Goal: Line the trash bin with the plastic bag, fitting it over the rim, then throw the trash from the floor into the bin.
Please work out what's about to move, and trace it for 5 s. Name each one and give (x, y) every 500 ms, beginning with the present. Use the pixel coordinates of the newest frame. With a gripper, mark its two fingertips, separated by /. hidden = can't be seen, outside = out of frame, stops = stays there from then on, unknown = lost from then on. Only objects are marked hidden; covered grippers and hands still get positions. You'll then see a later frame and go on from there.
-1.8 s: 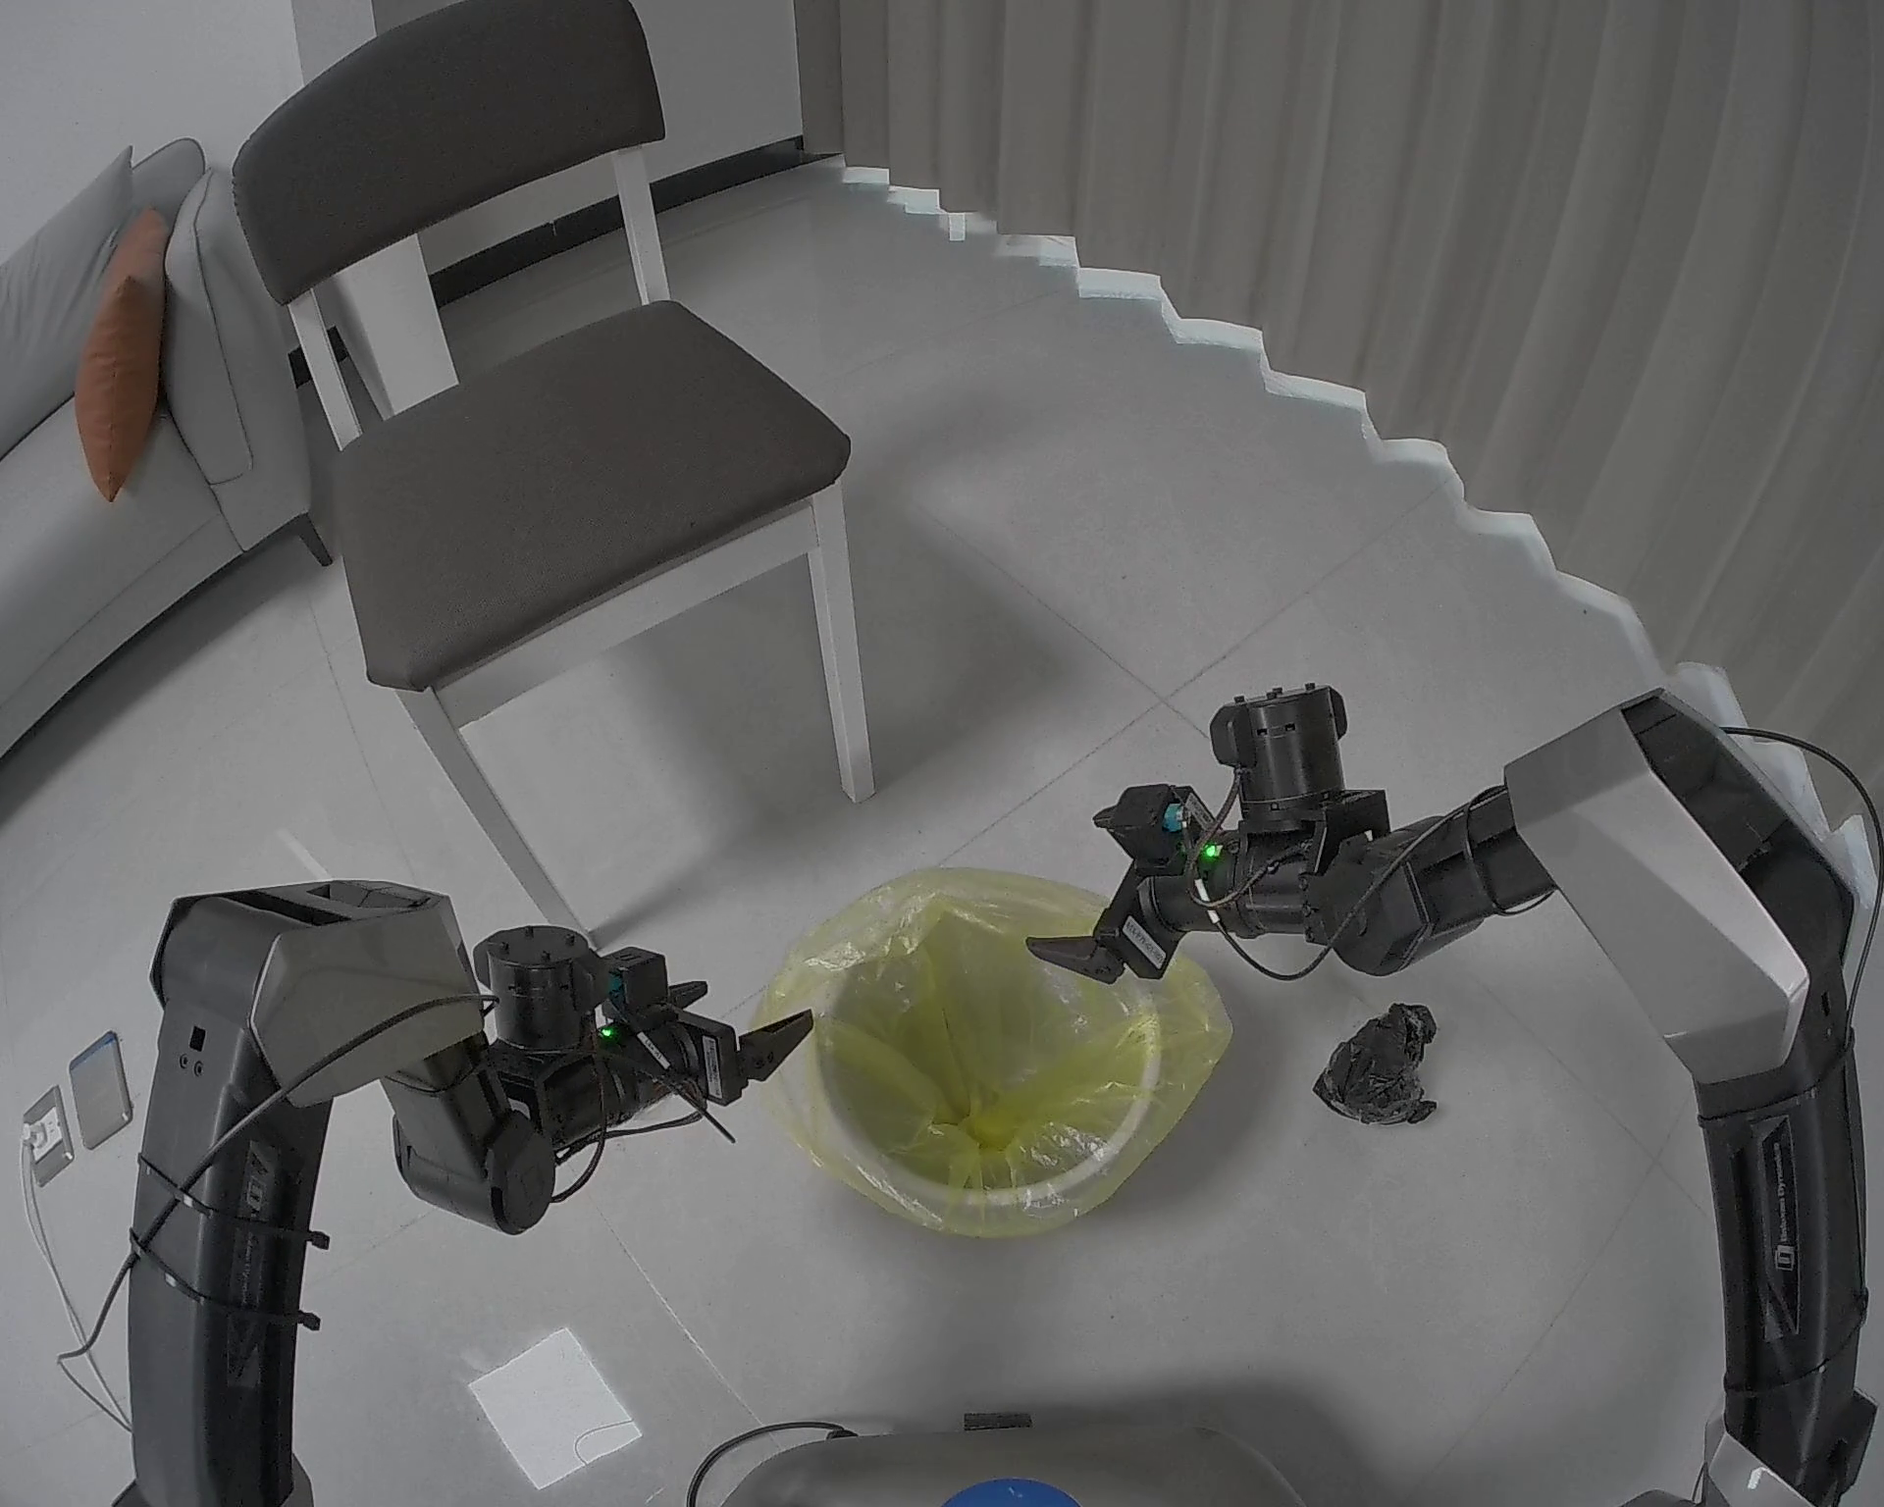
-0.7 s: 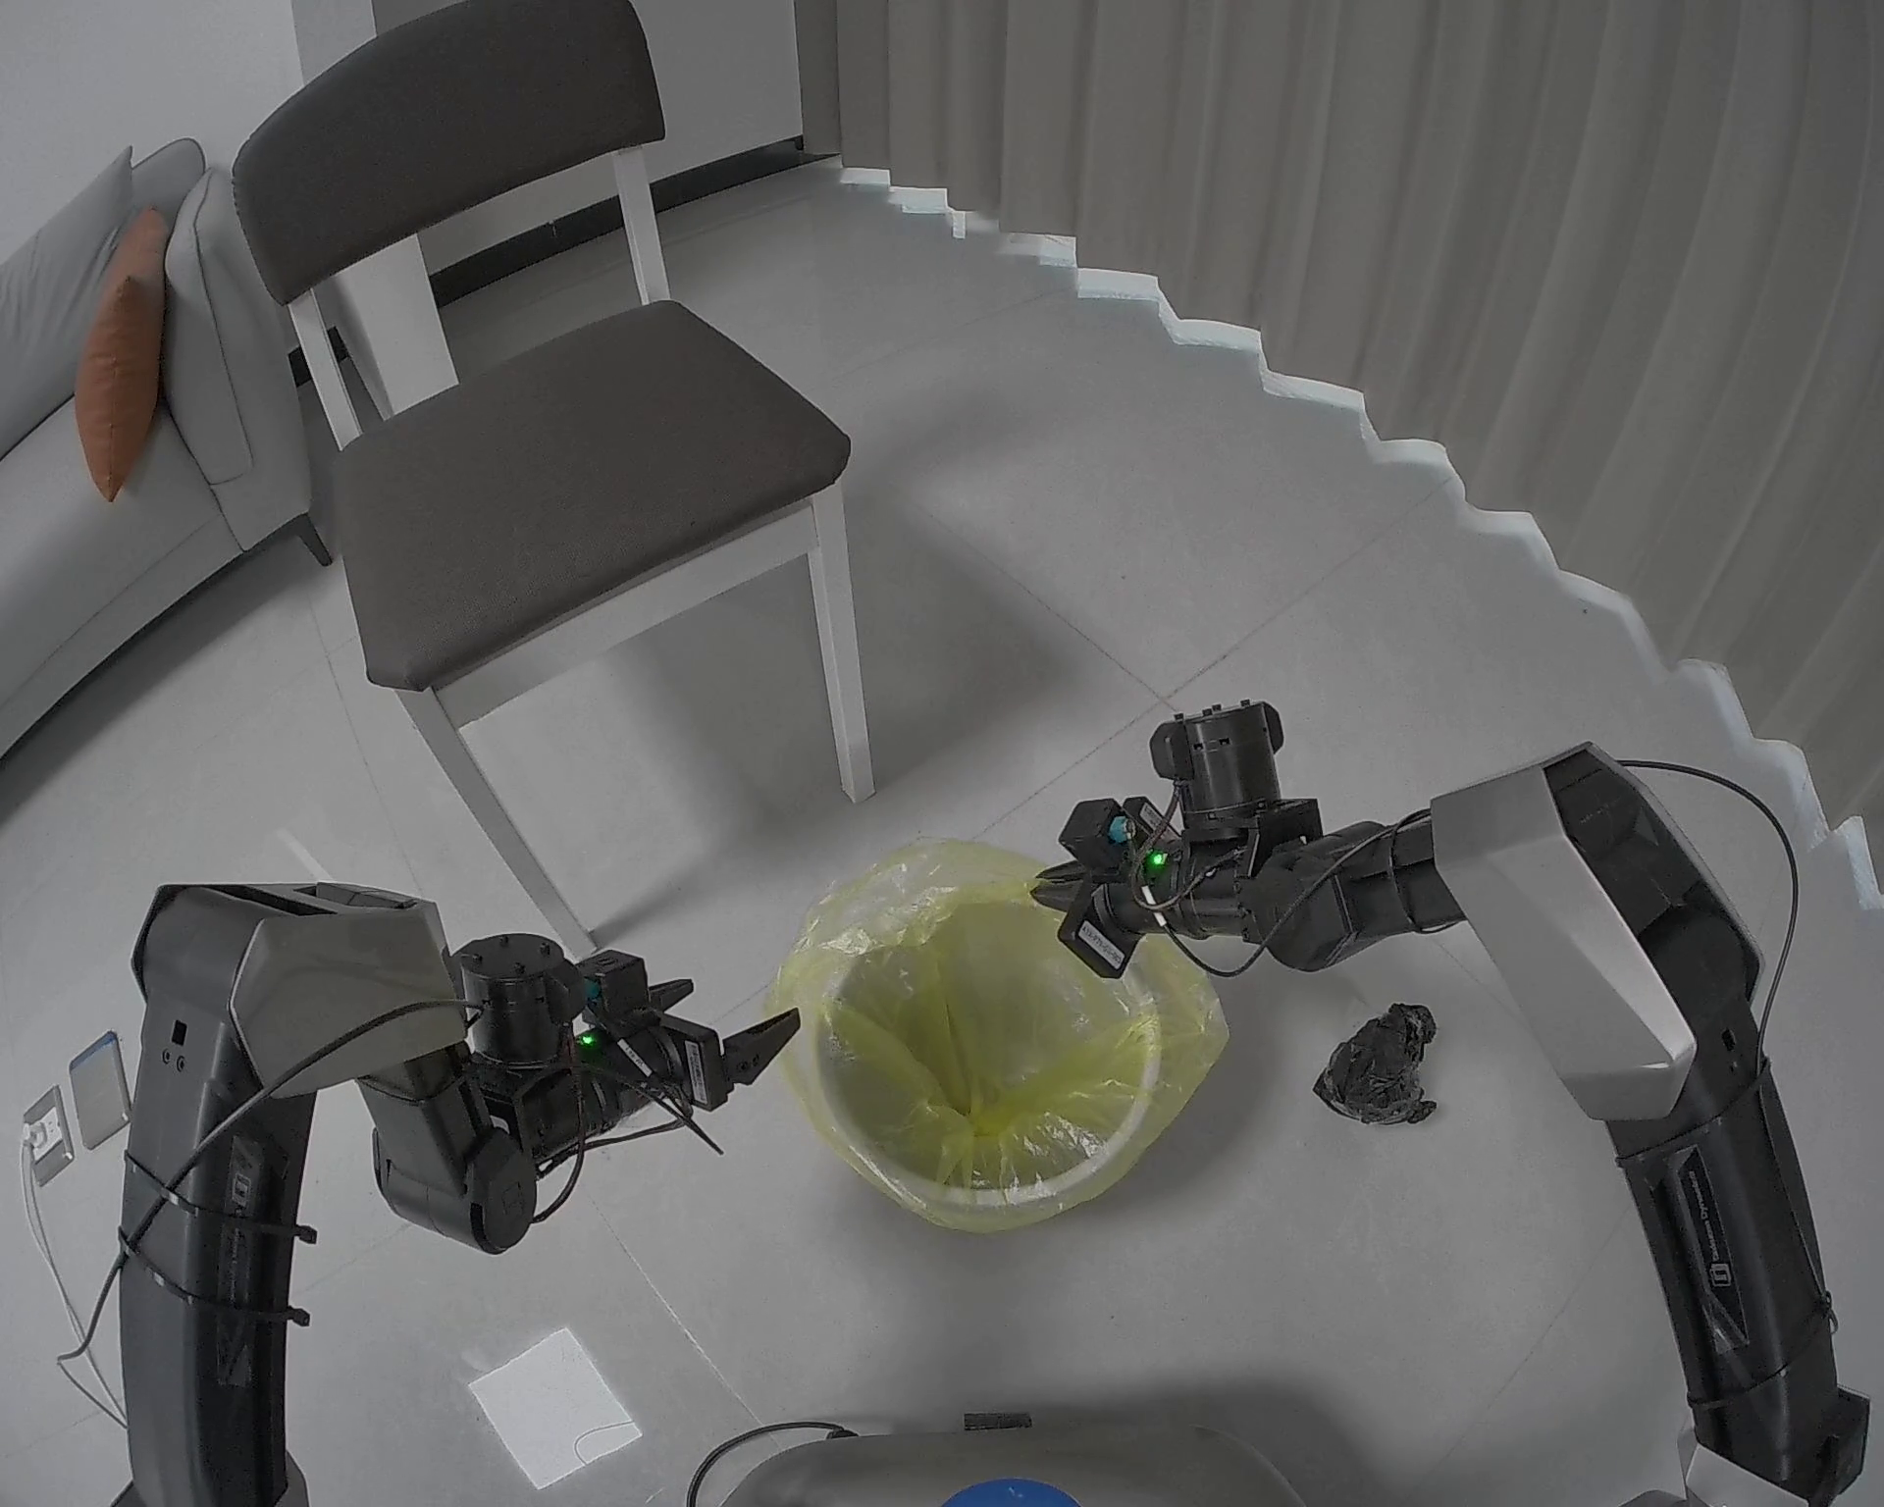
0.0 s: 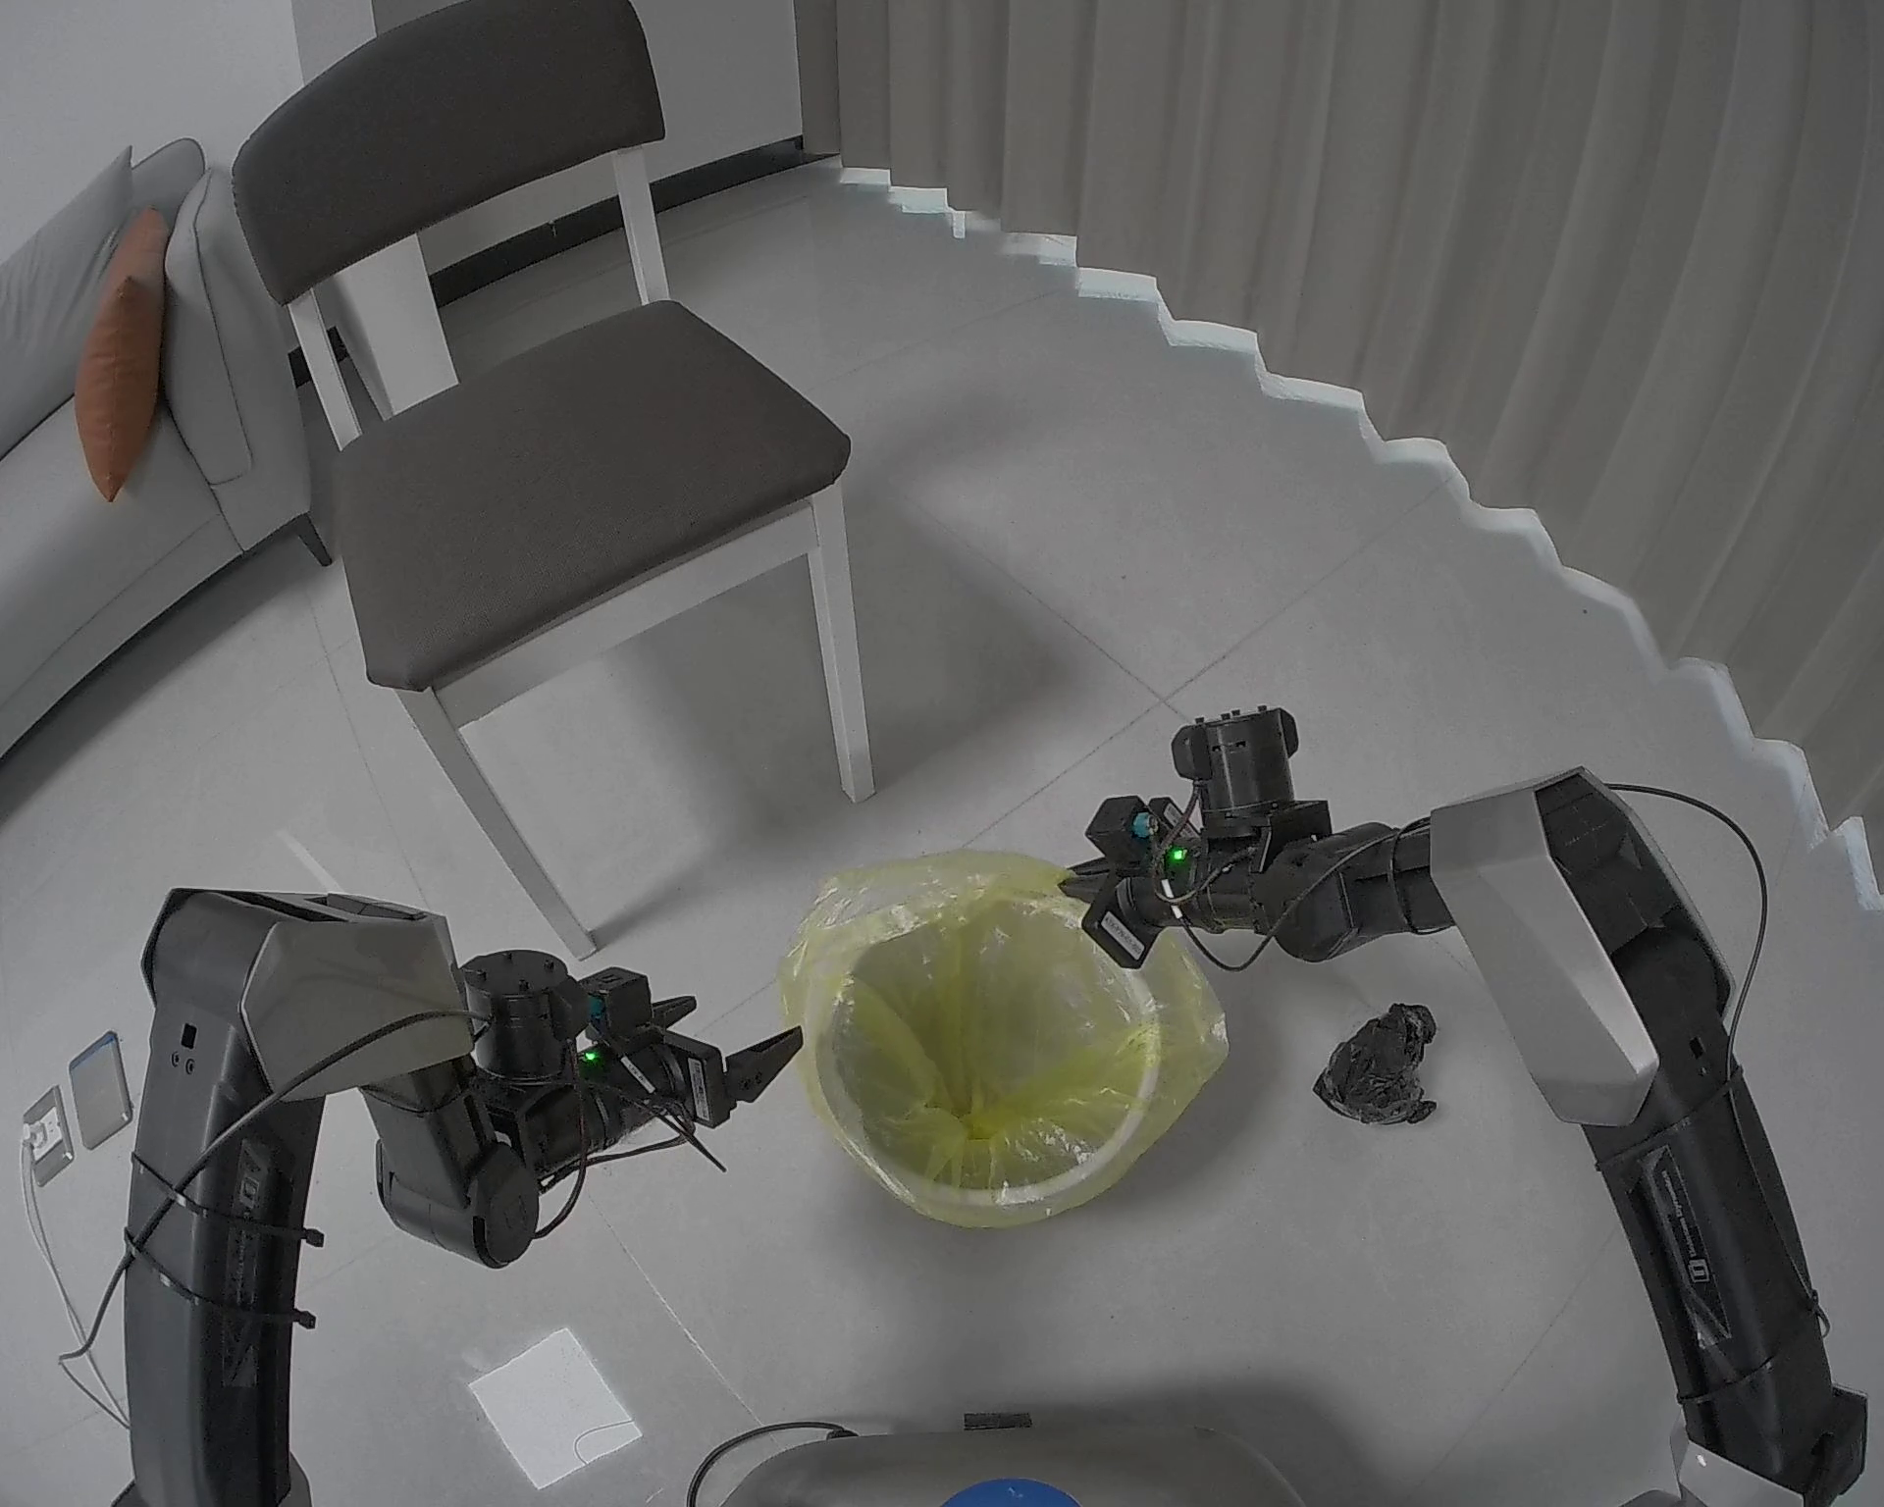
robot's right gripper: (1080, 869)/(1083, 864) (1104, 885)/(1107, 880) (1152, 891)/(1156, 886) (1180, 916)/(1184, 912) (1171, 912)/(1175, 908) (1162, 939)/(1166, 935) (1154, 937)/(1222, 857) (1182, 845)/(1258, 759) (1141, 844)/(1217, 754) (1191, 907)/(1265, 828) (1138, 989)/(1208, 913)

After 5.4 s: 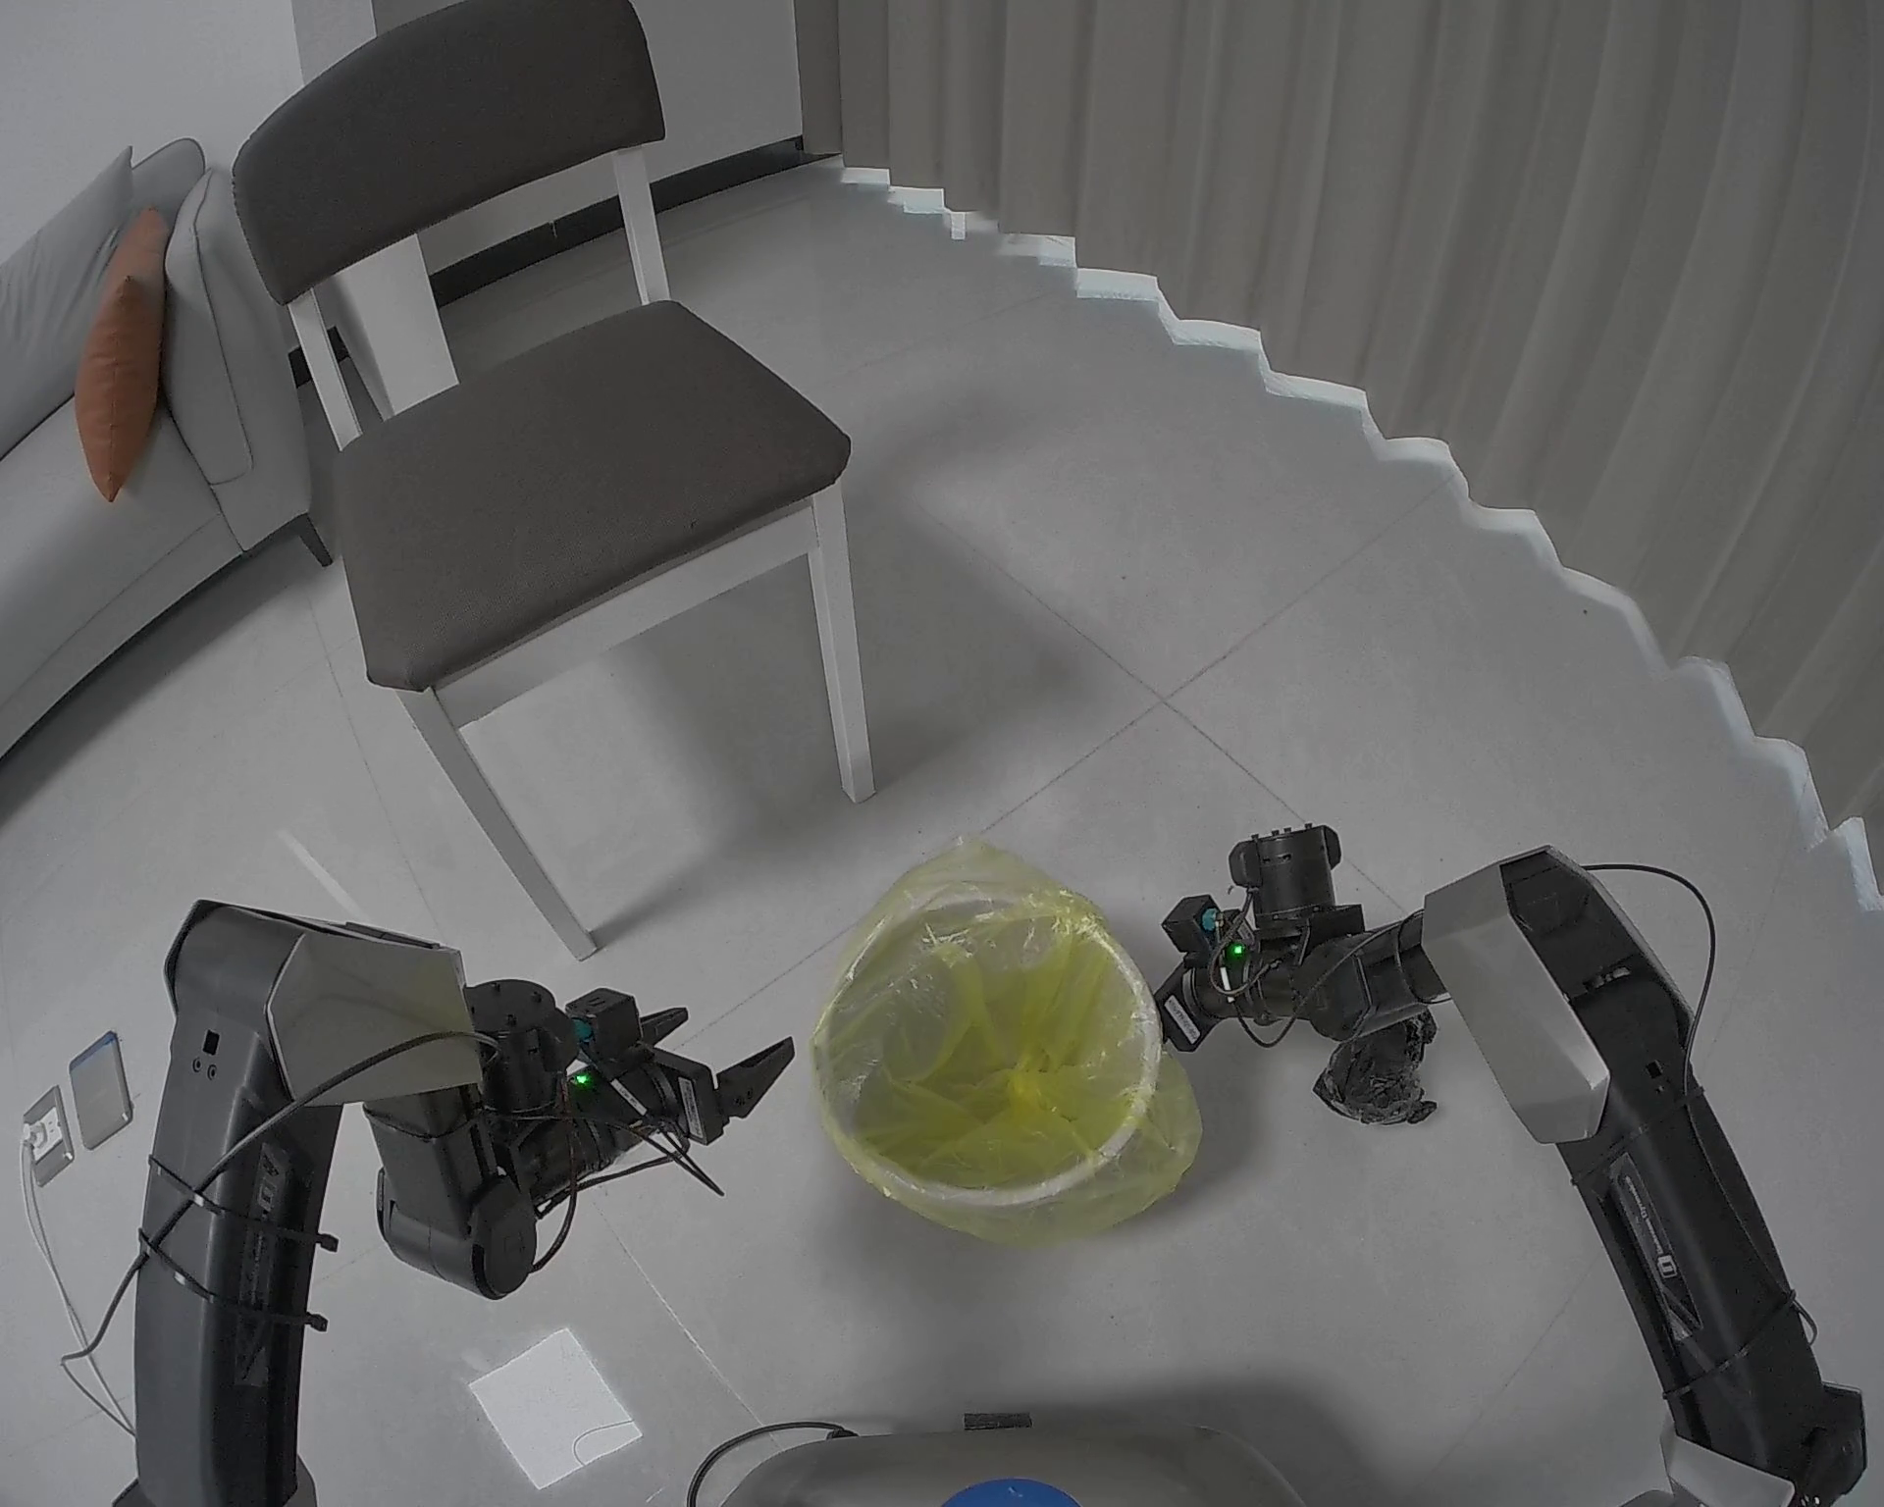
white round trash bin: (986, 1054) (986, 1054) (986, 1054) (986, 1054) (982, 1055) (960, 1069) (953, 1097) (957, 1113) stops
yellow plastic bag: (1004, 1048) (1010, 1051) (1016, 1048) (1016, 1048) (1011, 1049) (984, 1067) (974, 1095) (978, 1110) stops
robot's right gripper: (1124, 1003)/(1195, 929) (1180, 964)/(1252, 890) (1231, 835)/(1309, 760) (1183, 839)/(1261, 757) (1134, 888)/(1210, 803) (1109, 988)/(1176, 899) (1097, 1068)/(1161, 969) (1239, 986)/(1309, 891) (1168, 844)/(1244, 743) (1065, 886)/(1138, 777) (1010, 969)/(1075, 851)

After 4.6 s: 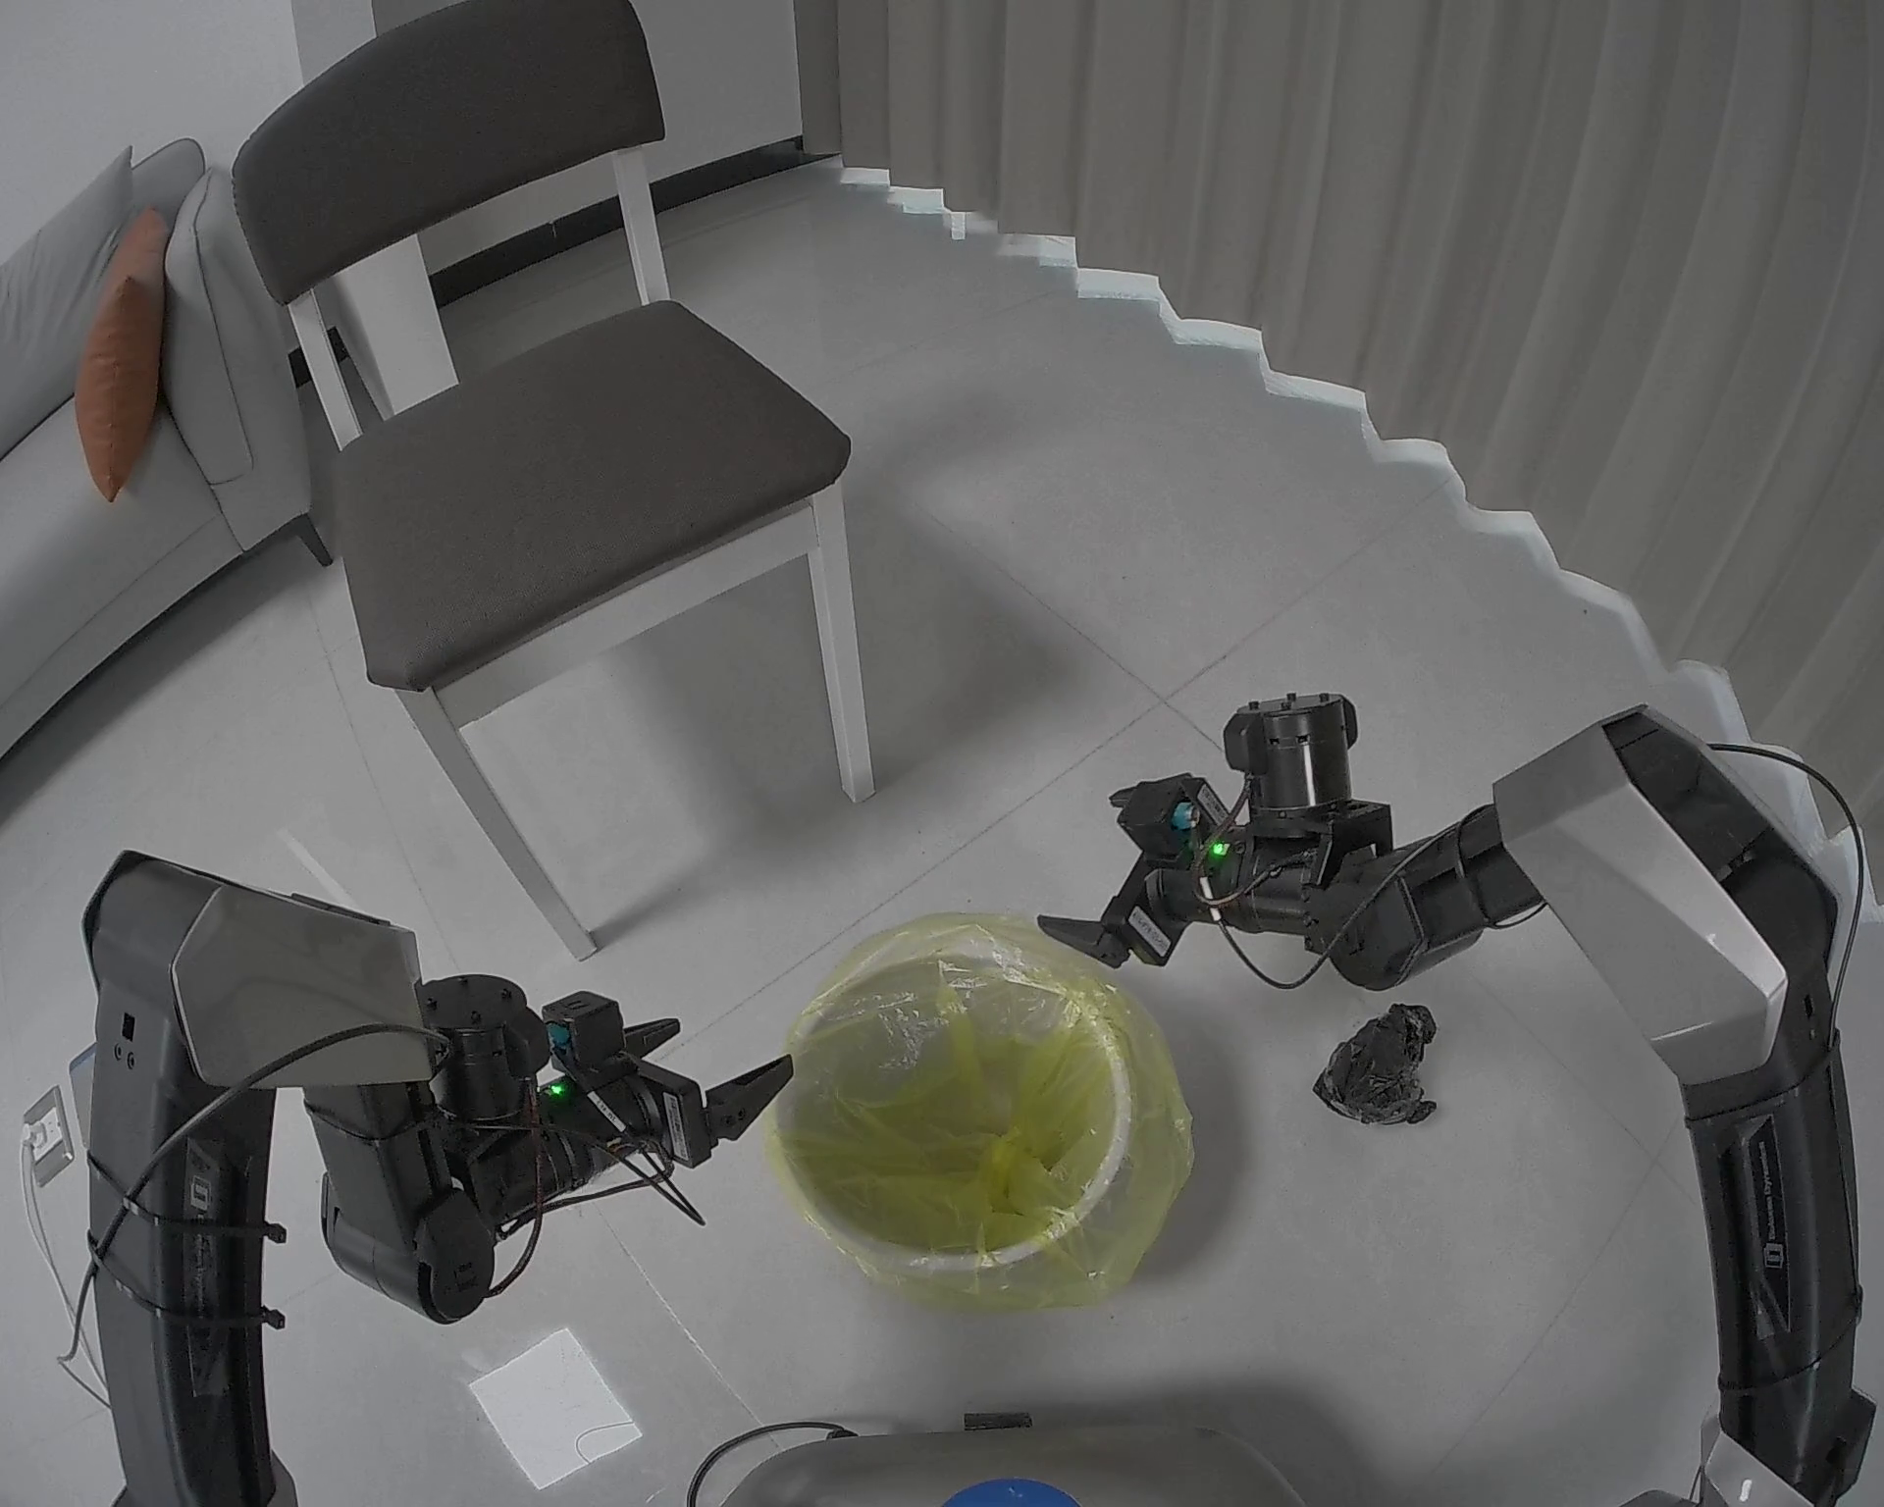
white round trash bin: (957, 1113) (957, 1113) (957, 1113) (957, 1113) (957, 1113) (959, 1115) (1002, 1167) (1003, 1197) (991, 1219) stops
yellow plastic bag: (980, 1110) (980, 1110) (980, 1110) (985, 1099) (985, 1102) (986, 1116) (1014, 1161) (1013, 1182) (1002, 1196) stops
robot's right gripper: (1055, 901)/(1126, 791) (1007, 975)/(1071, 857) (1011, 972)/(1073, 864) (1060, 903)/(1064, 898) (1071, 908)/(1074, 903) (1065, 960)/(1068, 955) (1066, 985)/(1069, 980) (1039, 988)/(1107, 889) (1106, 934)/(1180, 833) (1356, 898)/(1434, 822) (1369, 976)/(1444, 911)

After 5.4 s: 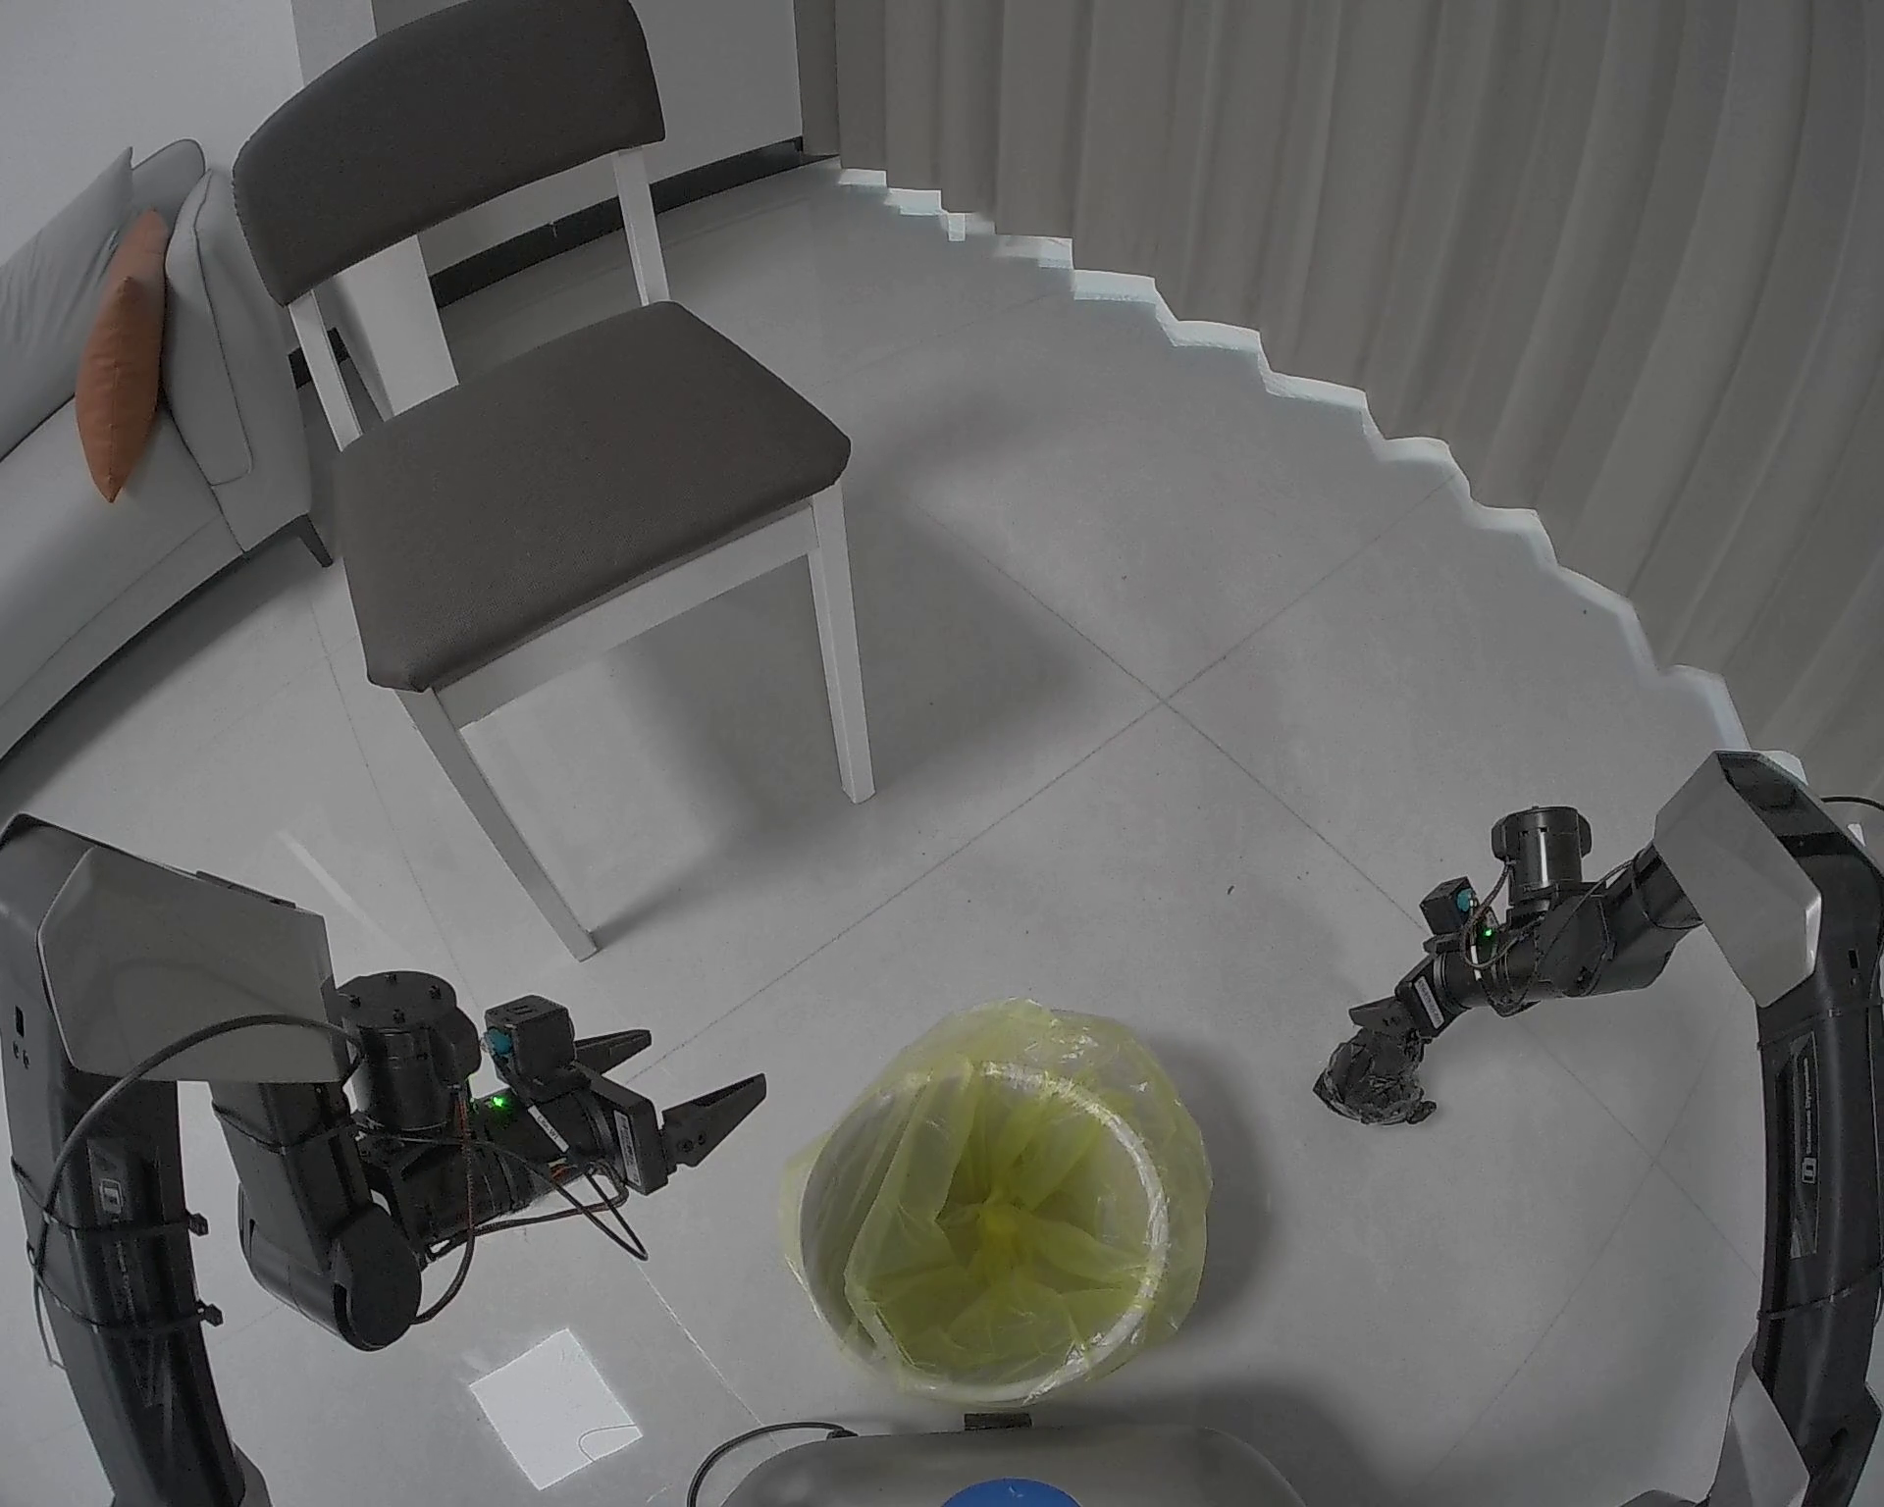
crumpled black trash: (1375, 1065) (1375, 1065) (1375, 1065) (1376, 1067) (1377, 1068) (1392, 1043) (1339, 984) (1176, 1000) (1076, 1129) (1029, 1190) (1019, 1229)
robot's right gripper: (1369, 1000)/(1441, 941) (1375, 1012)/(1448, 955) (1361, 1026)/(1433, 970) (1364, 1033)/(1435, 977) (1400, 1012)/(1404, 1009) (1436, 980)/(1440, 977) (1411, 885)/(1414, 879) (1208, 885)/(1212, 877) (1071, 1068)/(1073, 1060) (1022, 1129)/(1025, 1121) (997, 1158)/(998, 1151)

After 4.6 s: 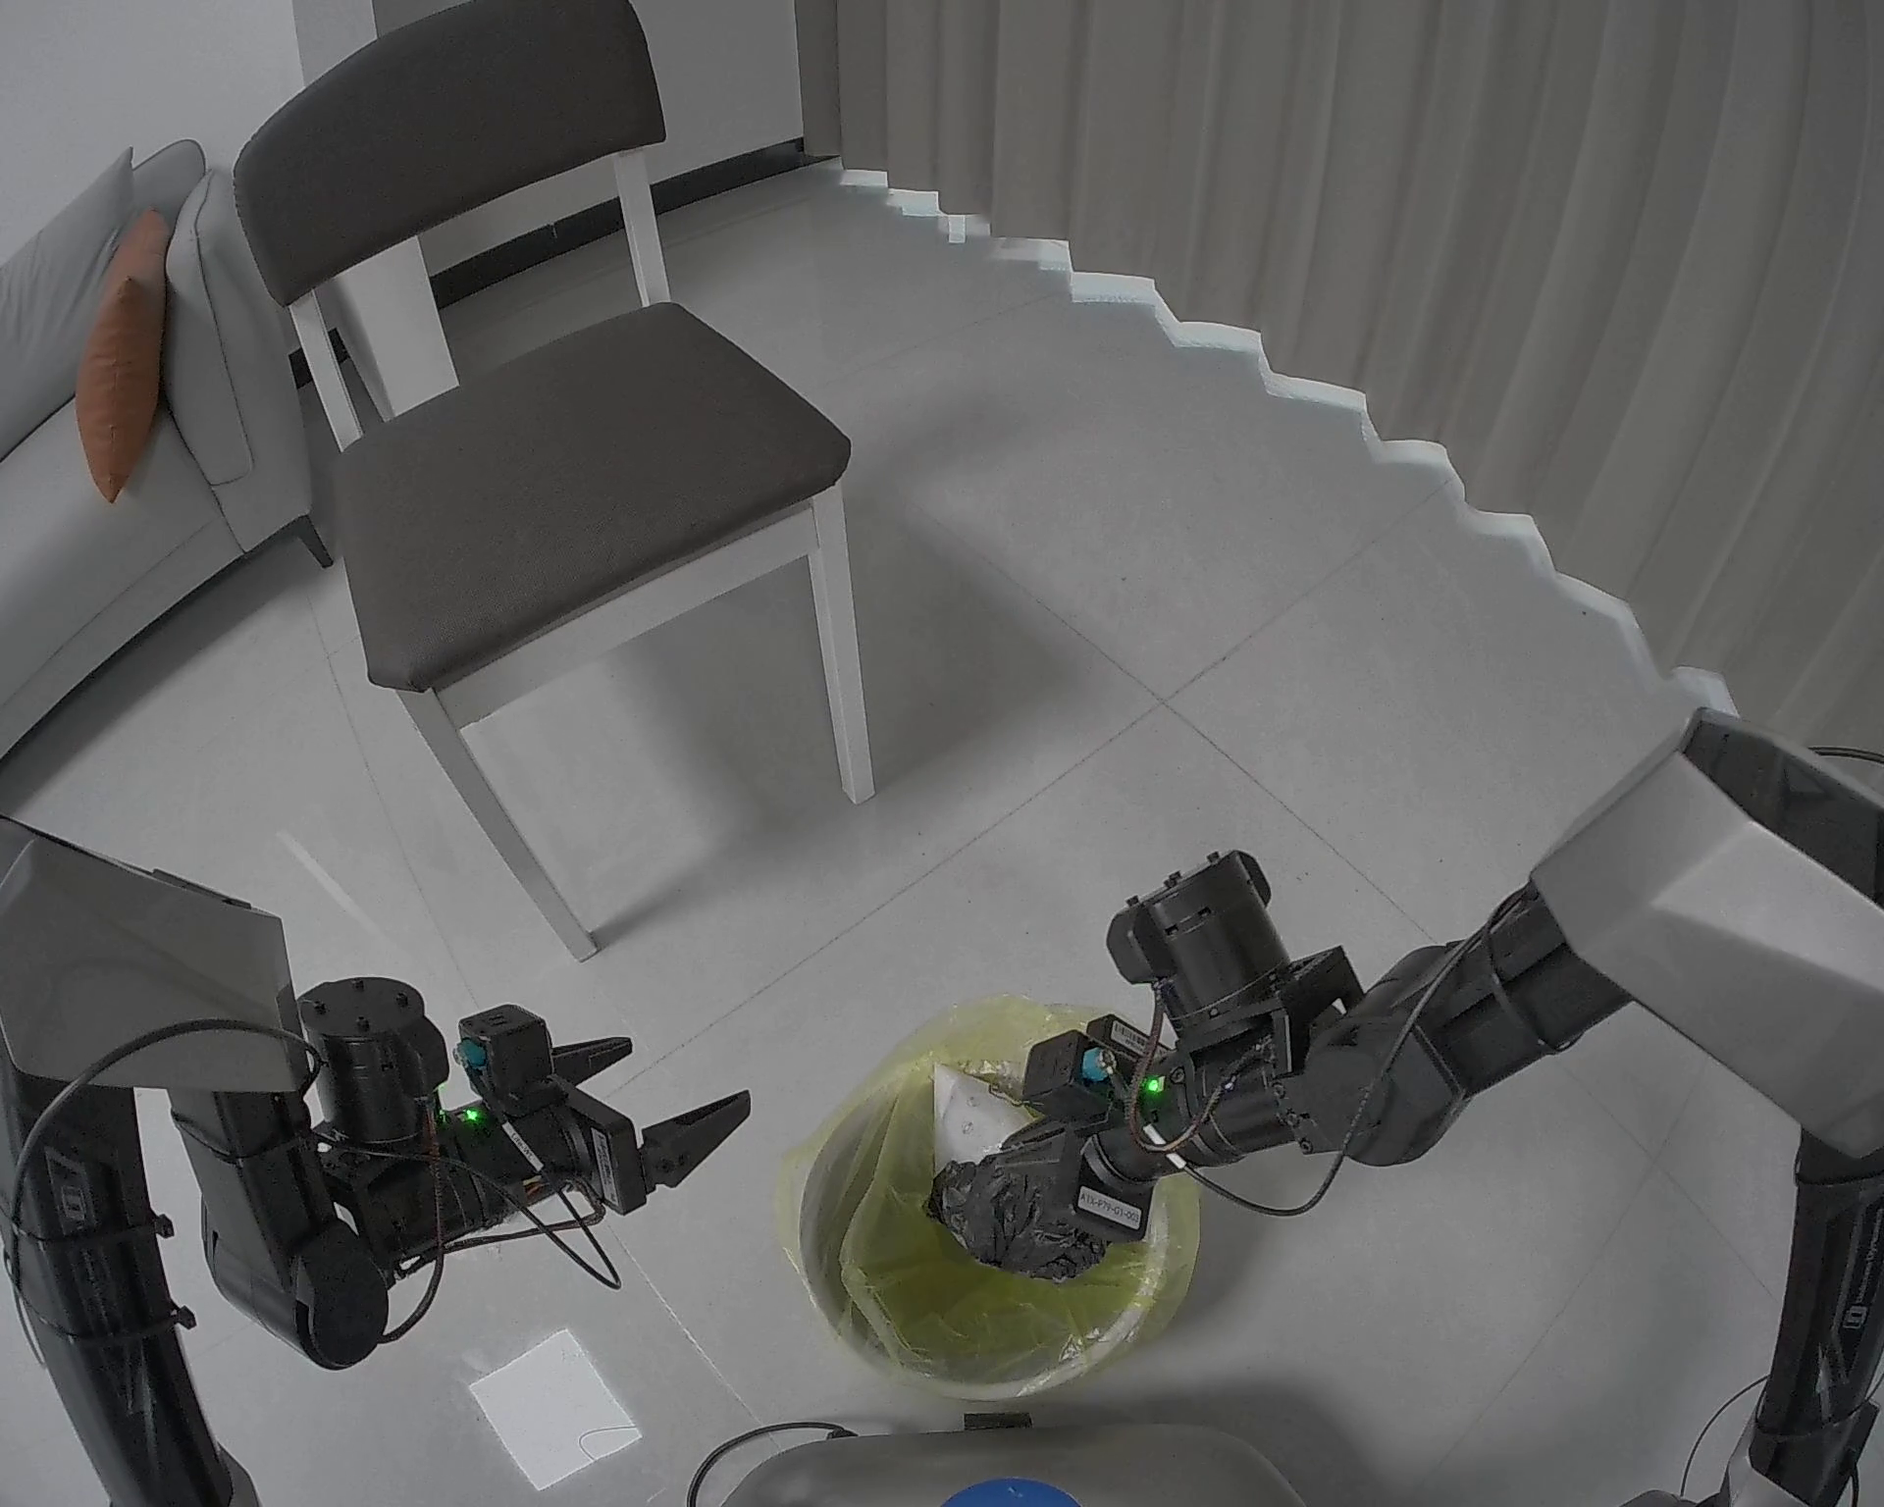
crumpled black trash: (1022, 1198) (1019, 1237) (1016, 1276) stops
robot's left gripper: (632, 1055)/(745, 1114) (633, 1057)/(746, 1115) (635, 1060)/(748, 1118) (636, 1071)/(749, 1130) (677, 1028)/(789, 1084) (705, 1016)/(809, 1064) (714, 1019)/(816, 1069) (745, 1063)/(846, 1130) (782, 1060)/(879, 1131) (709, 1034)/(806, 1095) (699, 1028)/(797, 1085)
robot's right gripper: (1015, 1138)/(1017, 1130) (997, 1167)/(999, 1160) (977, 1226)/(1018, 1096) (1030, 1122)/(1082, 998) (1133, 1015)/(1195, 896) (1216, 981)/(1282, 852) (1230, 978)/(1296, 848) (1231, 993)/(1296, 860) stops

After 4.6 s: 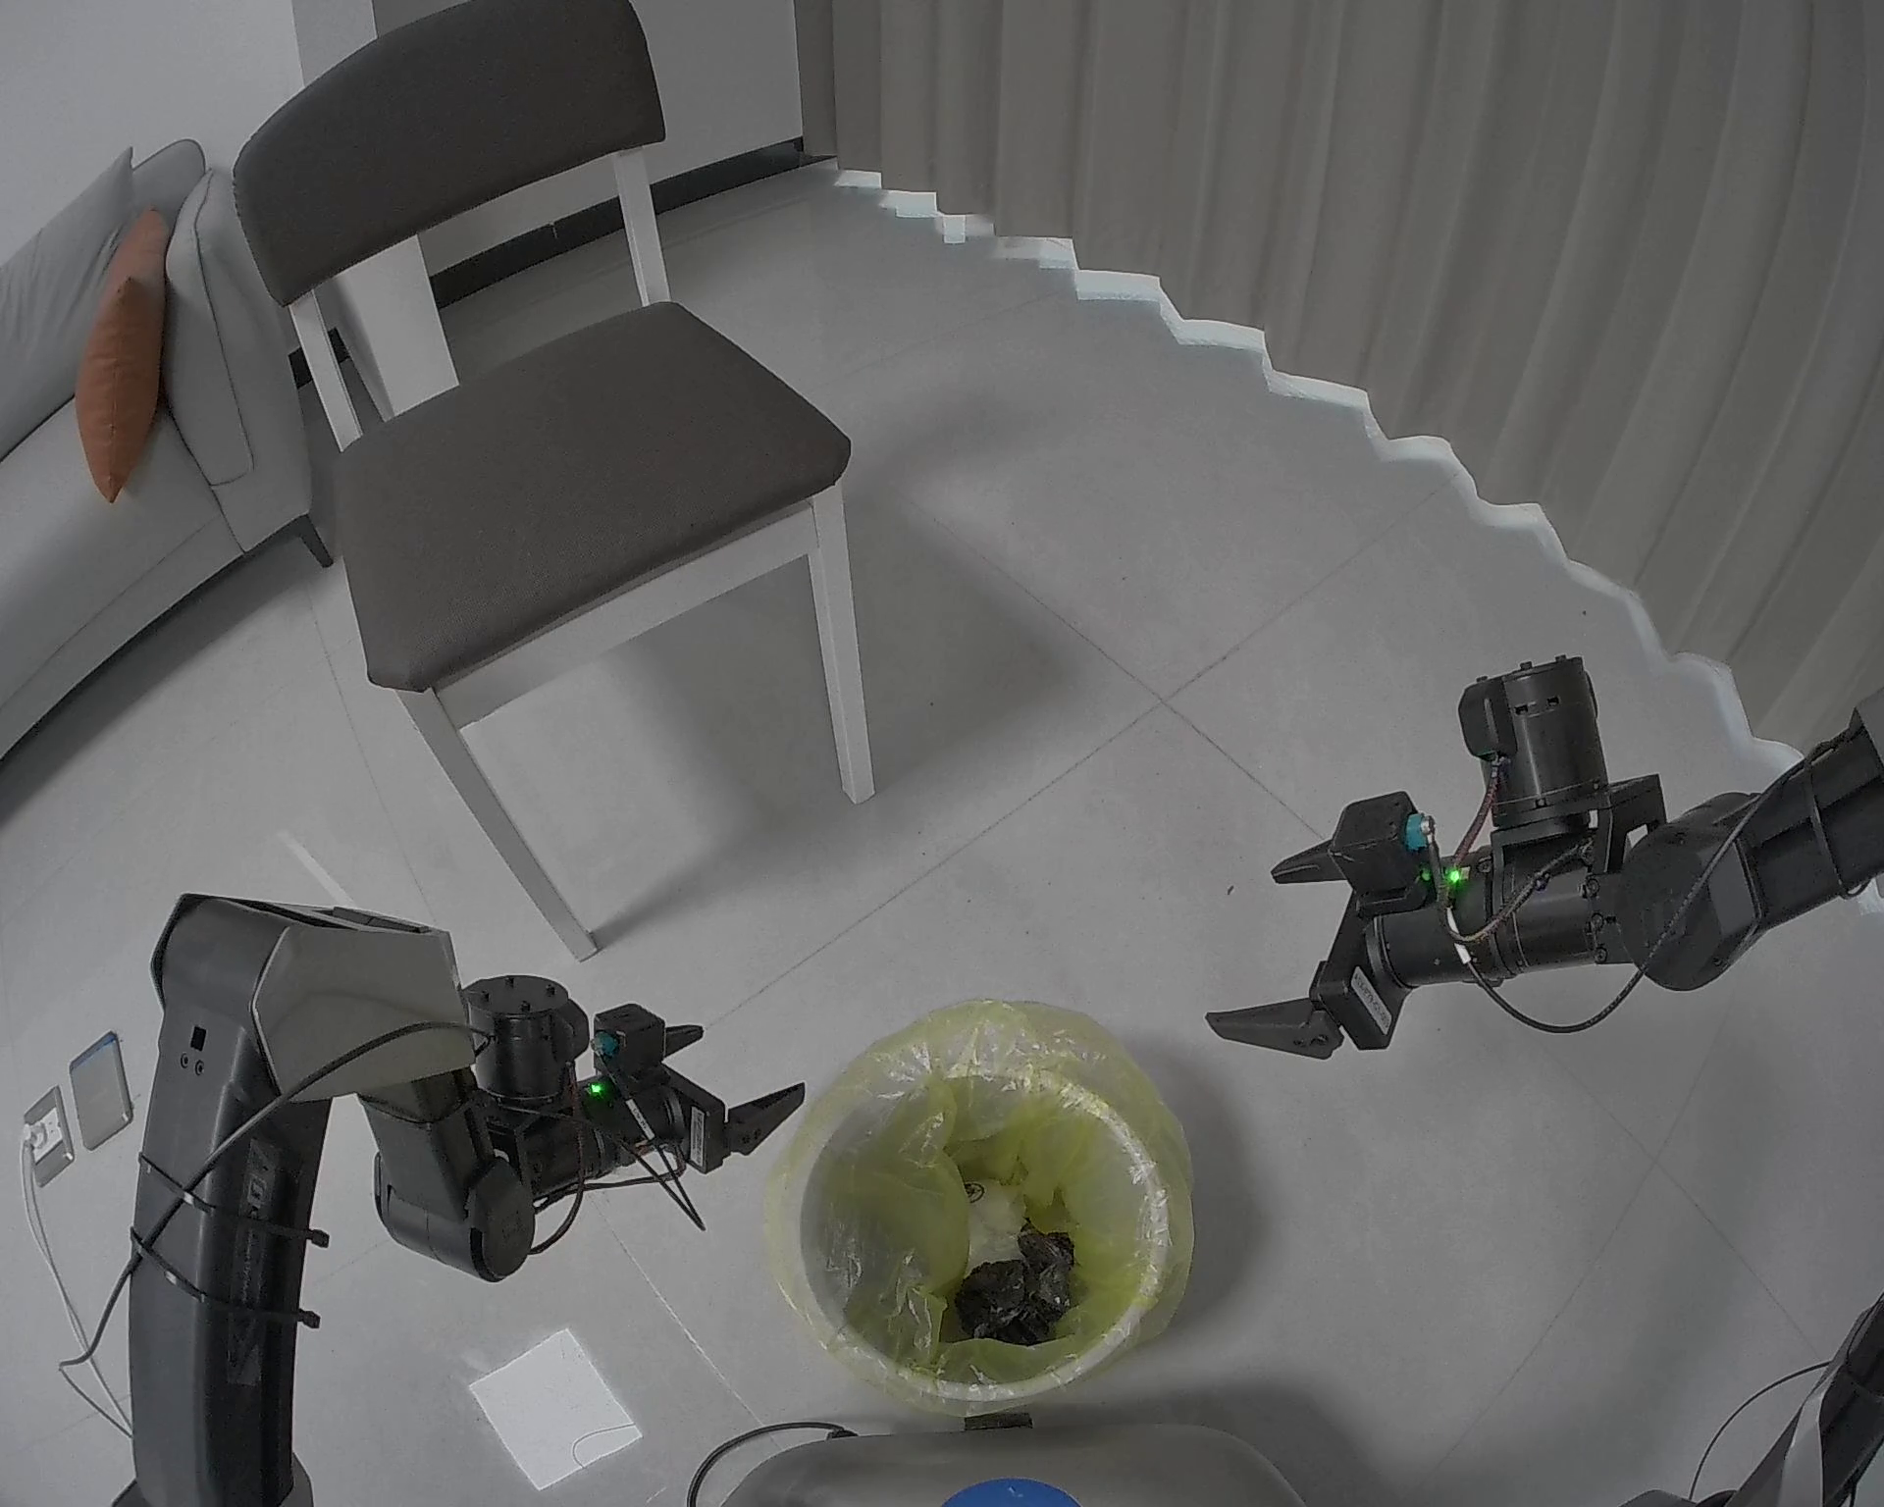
robot's left gripper: (705, 1037)/(802, 1097) (704, 1039)/(801, 1097) (763, 1056)/(857, 1117) (728, 1045)/(821, 1099) (782, 1048)/(873, 1098) (796, 980)/(887, 1032) (729, 943)/(827, 989) (668, 927)/(771, 975) stops
robot's right gripper: (1224, 999)/(1290, 865) (1227, 1000)/(1293, 867) (1221, 1012)/(1285, 878) (1220, 1020)/(1283, 887) (1217, 1006)/(1282, 874) (1198, 994)/(1262, 866) (1114, 980)/(1183, 864) (1076, 1033)/(1141, 930) (1081, 1039)/(1125, 969) (1106, 1011)/(1109, 1006) (1106, 1012)/(1108, 1008)

